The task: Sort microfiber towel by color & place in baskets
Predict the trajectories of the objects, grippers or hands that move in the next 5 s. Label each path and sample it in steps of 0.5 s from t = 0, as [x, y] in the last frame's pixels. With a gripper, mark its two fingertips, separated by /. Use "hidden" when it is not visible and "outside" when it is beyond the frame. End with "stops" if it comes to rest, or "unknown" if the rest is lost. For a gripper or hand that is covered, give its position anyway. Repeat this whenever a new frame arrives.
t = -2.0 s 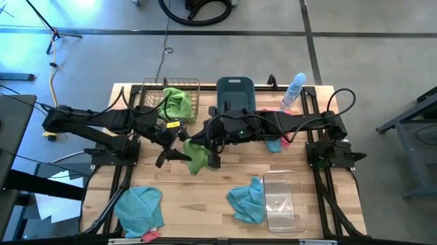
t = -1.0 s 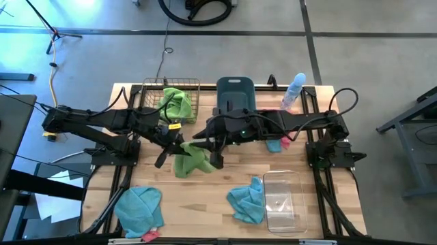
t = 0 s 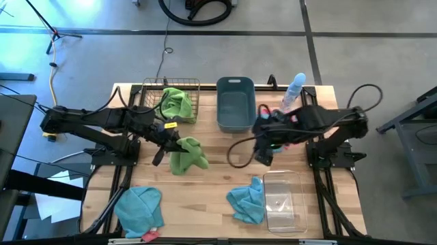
green microfiber towel: [188, 156] [189, 143] [191, 130] [188, 110] [170, 73] [165, 78] [162, 91] [165, 100] [167, 105] [168, 108] [169, 108]
robot's left gripper: [190, 150]/[190, 150] [192, 141]/[192, 141] [203, 135]/[203, 135] [182, 93]/[182, 93] [166, 56]/[166, 56] [161, 64]/[161, 64] [165, 76]/[165, 76] [171, 95]/[171, 95] [171, 102]/[171, 102] [173, 108]/[173, 108] [173, 110]/[175, 111]
robot's right gripper: [255, 147]/[262, 132] [272, 147]/[280, 135] [275, 141]/[281, 130] [271, 129]/[279, 119] [268, 123]/[277, 115] [267, 123]/[276, 115] [267, 124]/[276, 115] [267, 124]/[276, 115] [267, 124]/[276, 115] [267, 124]/[276, 115] [263, 127]/[272, 119]

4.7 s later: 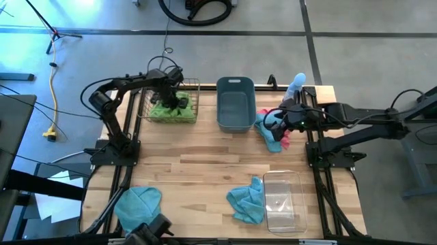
robot's left gripper: [173, 111]/[173, 111] [171, 108]/[176, 109] [169, 102]/[177, 103] [164, 90]/[173, 90] [188, 96]/[193, 101] [208, 125]/[210, 134] [209, 127]/[209, 138] [188, 108]/[189, 118] stops
robot's right gripper: [264, 125]/[274, 117] [263, 128]/[272, 119] [263, 128]/[272, 118] [263, 128]/[272, 118] [260, 124]/[269, 115] [265, 131]/[275, 123] [264, 130]/[273, 122] [269, 134]/[280, 127] [267, 140]/[277, 132] [266, 140]/[274, 134] [270, 136]/[271, 136]

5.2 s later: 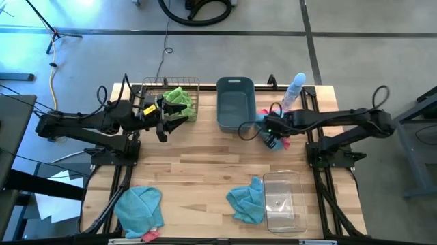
blue microfiber towel: [271, 129] [272, 122] [273, 116] [274, 110] [279, 147] [291, 170] [303, 190] [309, 199] [300, 212] [296, 204] [293, 199]
robot's left gripper: [187, 107]/[188, 117] [187, 107]/[188, 117] [187, 107]/[189, 117] [186, 105]/[188, 115] [186, 105]/[188, 115] [186, 105]/[188, 115] [186, 102]/[188, 112] [185, 102]/[188, 111] stops
robot's right gripper: [273, 130]/[273, 130] [274, 112]/[274, 112] [285, 92]/[285, 92] [288, 98]/[288, 98] [303, 126]/[303, 126] [316, 155]/[316, 155] [326, 181]/[326, 181] [328, 195]/[328, 195] [319, 212]/[319, 212] [318, 198]/[318, 198] [301, 202]/[301, 202]

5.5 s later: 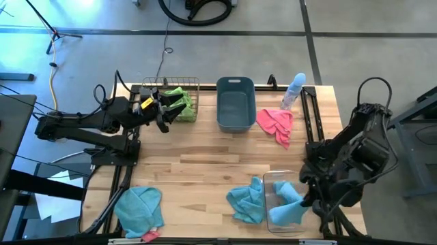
robot's left gripper: [184, 95]/[186, 104] [184, 95]/[186, 104] [184, 96]/[186, 104] [184, 96]/[186, 104] [184, 96]/[186, 104] [184, 96]/[186, 104] [186, 101]/[187, 111] [187, 114]/[185, 121] [188, 124]/[185, 135] [186, 149]/[182, 161] [187, 145]/[184, 157]
robot's right gripper: [303, 204]/[303, 204] [301, 203]/[301, 203] [290, 201]/[290, 201] [285, 202]/[285, 202] [283, 204]/[282, 203] [286, 210]/[286, 200] [291, 210]/[289, 197] [250, 196]/[248, 183] [241, 205]/[239, 192] [245, 209]/[245, 197] [248, 208]/[247, 196]

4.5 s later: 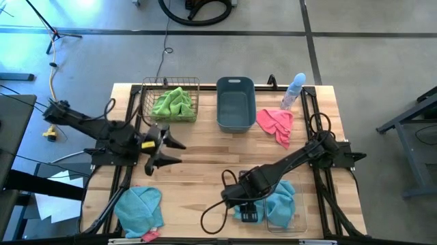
blue microfiber towel: [247, 201] [247, 201] [247, 201] [247, 201] [244, 199] [234, 191] [243, 185] [267, 184] [274, 191] [281, 197] [284, 202]
robot's left gripper: [186, 149]/[182, 161] [187, 145]/[184, 157] [186, 142]/[184, 153] [186, 140]/[184, 152] [184, 137]/[182, 149] [173, 126]/[171, 138] [173, 124]/[171, 135] [173, 118]/[172, 129] [173, 115]/[172, 126] stops
robot's right gripper: [245, 209]/[245, 197] [248, 208]/[247, 196] [246, 206]/[245, 195] [246, 205]/[245, 194] [243, 198]/[243, 197] [229, 184]/[229, 184] [246, 177]/[246, 177] [279, 180]/[279, 180] [293, 183]/[293, 183] [294, 194]/[294, 194] [288, 198]/[288, 198]

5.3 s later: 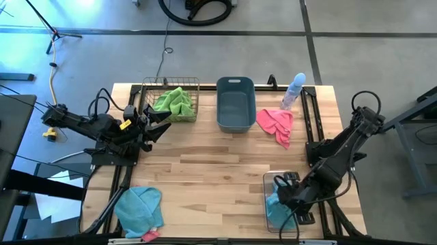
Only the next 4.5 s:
robot's left gripper: [172, 113]/[171, 124] [171, 113]/[171, 123] [171, 112]/[171, 123] [171, 112]/[171, 123] [171, 112]/[171, 123] [171, 112]/[171, 123] [169, 110]/[169, 121] [171, 112]/[170, 122] [175, 117]/[173, 126] [183, 154]/[184, 165]
robot's right gripper: [288, 205]/[288, 205] [286, 202]/[286, 202] [284, 204]/[284, 201] [290, 205]/[290, 194] [282, 197]/[283, 184] [262, 173]/[266, 161] [273, 146]/[278, 136] [259, 137]/[260, 129] [259, 128]/[260, 120] [261, 128]/[263, 120]

